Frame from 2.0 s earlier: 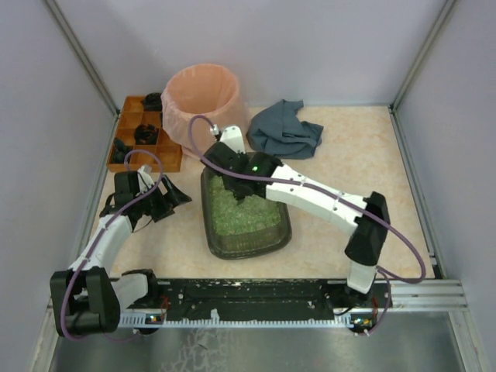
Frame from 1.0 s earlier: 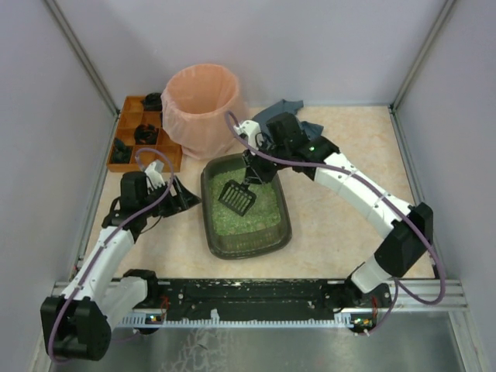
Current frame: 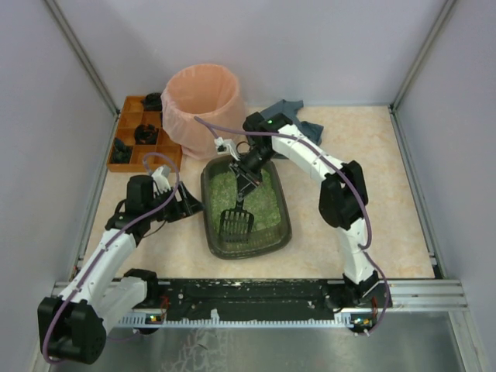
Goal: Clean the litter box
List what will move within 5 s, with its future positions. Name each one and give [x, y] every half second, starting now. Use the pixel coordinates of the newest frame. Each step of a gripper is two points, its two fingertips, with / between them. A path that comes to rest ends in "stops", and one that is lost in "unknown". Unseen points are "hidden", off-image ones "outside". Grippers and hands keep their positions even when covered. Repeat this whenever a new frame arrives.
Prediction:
dark litter box with green litter: [246, 206] [246, 206] [246, 206] [246, 206] [246, 206] [246, 206] [246, 206] [248, 207] [258, 209] [276, 226] [283, 234]
black slotted litter scoop: [238, 212] [238, 213] [239, 197] [245, 180] [264, 174] [264, 169] [260, 169] [266, 175] [278, 184] [294, 191] [305, 205]
round green litter clump: hidden hidden hidden hidden [253, 211] [253, 211] [253, 211] [255, 212] [263, 216] [277, 236] [281, 245]
round green litter clump: [260, 226] [260, 226] [260, 226] [260, 226] [260, 226] [260, 226] [260, 226] [260, 227] [264, 234] [266, 252] [265, 257]
robot's left gripper: [191, 211]/[205, 206] [192, 212]/[206, 208] [192, 213]/[206, 208] [192, 212]/[206, 207] [200, 212]/[213, 210] [206, 204]/[218, 204] [200, 199]/[211, 200] [210, 195]/[215, 196] [228, 186]/[231, 189] [261, 191]/[262, 194] [276, 183]/[280, 191]
robot's right gripper: [238, 201]/[238, 199] [237, 202]/[238, 201] [244, 183]/[245, 182] [244, 171]/[245, 169] [264, 165]/[266, 164] [265, 161]/[267, 160] [263, 158]/[265, 156] [268, 164]/[270, 163] [283, 177]/[286, 176] [300, 184]/[303, 183] [313, 198]/[316, 197]

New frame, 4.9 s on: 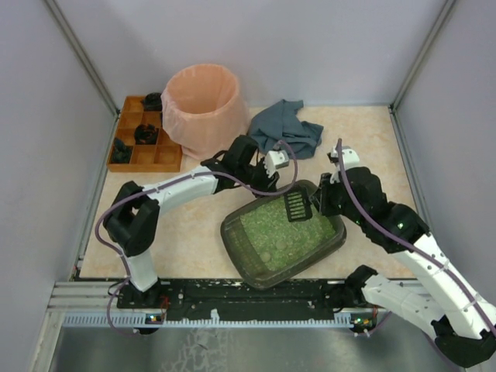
dark litter box with green litter: [283, 234] [283, 234] [283, 234] [283, 234] [284, 234] [281, 229] [282, 217] stops
black slotted litter scoop: [305, 204] [306, 208] [300, 207] [298, 209] [296, 209] [296, 211] [297, 208] [298, 205] [298, 205] stops
round green litter clump: [281, 245] [281, 245] [281, 245] [281, 245] [281, 244] [276, 241] [273, 225] stops
round green litter clump: [265, 257] [265, 257] [265, 257] [265, 257] [265, 256] [258, 248] [253, 224] [252, 218] stops
robot's left gripper: [276, 189]/[278, 194] [247, 177]/[257, 184] [219, 226]/[234, 226] [216, 251]/[231, 247] [227, 250]/[239, 245] [225, 238]/[232, 235] [229, 196]/[236, 194] [220, 185]/[235, 183] [221, 187]/[233, 189] [224, 196]/[234, 198] [210, 220]/[221, 219]
robot's right gripper: [312, 196]/[315, 196] [313, 202]/[315, 201] [306, 201]/[309, 200] [303, 202]/[306, 201] [302, 202]/[304, 202] [301, 205]/[303, 205] [302, 204]/[305, 204] [303, 199]/[306, 199] [301, 198]/[304, 197] [299, 200]/[301, 200] [298, 201]/[301, 201]

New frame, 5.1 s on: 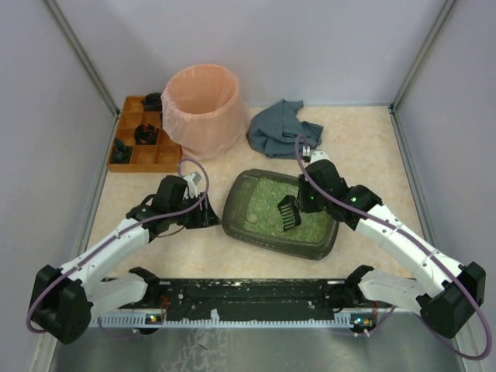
black slotted litter scoop: [295, 208] [295, 210] [295, 210] [297, 210] [297, 211] [295, 211] [288, 213] [281, 216] [291, 218] [296, 212] [299, 203]
round green litter clump: [272, 221] [272, 221] [273, 221] [274, 220] [275, 220] [274, 220] [273, 219] [267, 219] [276, 218] [283, 212] [286, 202]
robot's left gripper: [210, 222]/[220, 221] [214, 227]/[224, 225] [214, 227]/[226, 226] [216, 228]/[226, 228] [212, 216]/[226, 217] [236, 198]/[247, 202] [238, 203]/[249, 206] [237, 200]/[249, 205] [223, 167]/[240, 171] [217, 157]/[235, 161] [199, 155]/[218, 157]
robot's right gripper: [298, 202]/[301, 201] [298, 204]/[301, 204] [298, 204]/[301, 204] [299, 205]/[302, 205] [301, 205]/[303, 205] [301, 206]/[303, 206] [292, 209]/[294, 210] [285, 212]/[287, 213] [298, 215]/[300, 216] [308, 208]/[310, 209] [314, 197]/[315, 198]

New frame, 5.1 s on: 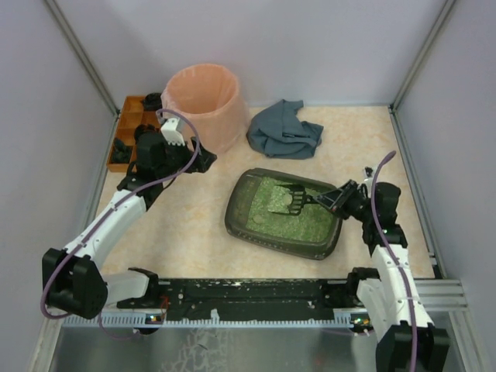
black slotted litter scoop: [299, 200] [302, 204] [304, 203] [304, 203] [302, 203] [292, 177] [277, 136] [258, 90] [234, 81] [223, 82] [258, 119]
round green litter clump: [286, 199] [289, 203] [288, 198] [289, 198] [288, 196] [279, 170] [262, 131] [243, 88] hidden hidden hidden
robot's left gripper: [198, 154]/[216, 156] [198, 155]/[216, 157] [201, 158]/[217, 159] [202, 159]/[218, 161] [203, 159]/[219, 161] [198, 161]/[215, 163] [180, 191]/[198, 190] [167, 192]/[188, 192] [165, 192]/[186, 192] [166, 193]/[188, 193] [176, 190]/[198, 193]
robot's right gripper: [315, 196]/[316, 198] [320, 201]/[321, 202] [323, 202]/[324, 203] [323, 203]/[323, 205] [324, 201]/[324, 203] [322, 195]/[323, 196] [316, 161]/[317, 162] [274, 89]/[275, 91] [239, 66]/[241, 66] [215, 73]/[217, 71] [251, 62]/[254, 61]

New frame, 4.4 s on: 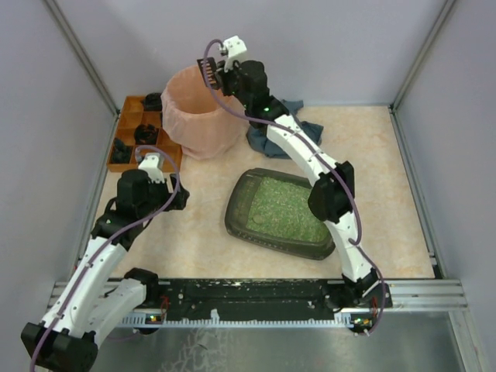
dark litter box with green litter: [284, 214] [284, 214] [284, 214] [281, 213] [269, 210] [257, 207] [247, 204] stops
black slotted litter scoop: [215, 74] [251, 112] [286, 149] [313, 180] [303, 188] [293, 195] [284, 201] [275, 199] [265, 198] [253, 201] [240, 207]
round green litter clump: [258, 219] [258, 219] [258, 219] [256, 219] [244, 218] [232, 217] [222, 215] stops
robot's left gripper: [166, 192]/[187, 192] [173, 191]/[195, 193] [211, 190]/[233, 200] [237, 185]/[257, 198] [233, 187]/[251, 198] [206, 190]/[225, 195] [193, 197]/[215, 199] [181, 189]/[205, 190] [195, 200]/[209, 202] stops
robot's right gripper: [217, 74]/[220, 73] [234, 62]/[237, 61] [323, 117]/[327, 116] [326, 184]/[329, 184] [326, 193]/[328, 193] [314, 198]/[316, 198] [293, 198]/[296, 198] [270, 186]/[272, 186] [267, 189]/[269, 189] [265, 193]/[267, 193] [241, 203]/[243, 203]

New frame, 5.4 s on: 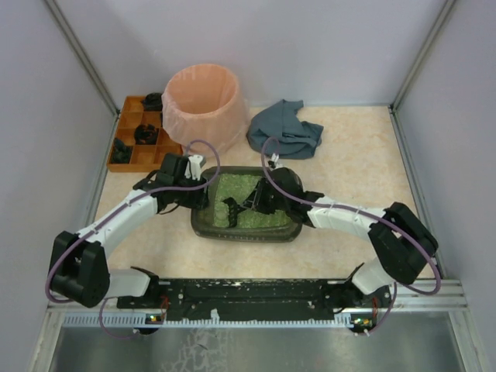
black slotted litter scoop: [236, 210] [246, 207] [255, 204] [263, 201] [272, 195] [272, 194] [269, 194] [264, 168] [252, 117] [237, 79] [221, 81]
round green litter clump: [220, 215] [228, 212] [237, 209] [245, 208] [254, 198] [254, 196] [250, 196] [245, 170] [232, 119] [221, 82] hidden
robot's left gripper: [196, 201]/[210, 204] [195, 195]/[213, 201] [193, 191]/[212, 196] [189, 195]/[209, 200] [186, 196]/[206, 202] [188, 199]/[207, 205] [188, 201]/[207, 206] [183, 200]/[203, 204] stops
robot's right gripper: [243, 205]/[245, 206] [265, 203]/[266, 204] [279, 190]/[281, 191] [283, 194]/[284, 195] [287, 193]/[288, 194] [285, 195]/[286, 196] [286, 195]/[287, 196] [285, 168]/[285, 170] [268, 106]/[269, 108] [242, 75]/[245, 76] [222, 87]/[225, 86]

